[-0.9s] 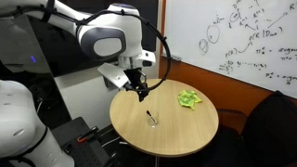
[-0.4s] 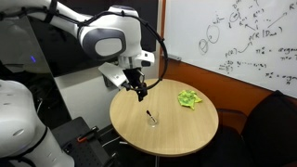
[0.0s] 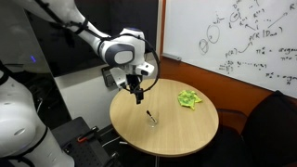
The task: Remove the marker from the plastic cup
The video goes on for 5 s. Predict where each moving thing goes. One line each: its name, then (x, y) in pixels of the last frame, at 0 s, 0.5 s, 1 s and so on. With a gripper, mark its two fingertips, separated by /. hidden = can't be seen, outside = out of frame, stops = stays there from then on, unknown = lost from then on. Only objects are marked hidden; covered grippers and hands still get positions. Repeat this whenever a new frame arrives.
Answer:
black and white marker: (151, 116) (151, 116) (151, 116) (151, 116) (151, 116) (151, 116) (152, 116) (152, 101) (162, 103) (175, 117) (180, 124)
gripper: (139, 103)/(133, 93) (146, 108)/(144, 98) (153, 112)/(152, 106) (153, 114)/(153, 111) (151, 117)/(151, 113) (151, 117)/(151, 114) (151, 115)/(151, 114) (151, 102)/(151, 101) (160, 98)/(160, 97) (173, 116)/(173, 115) (177, 123)/(178, 121)

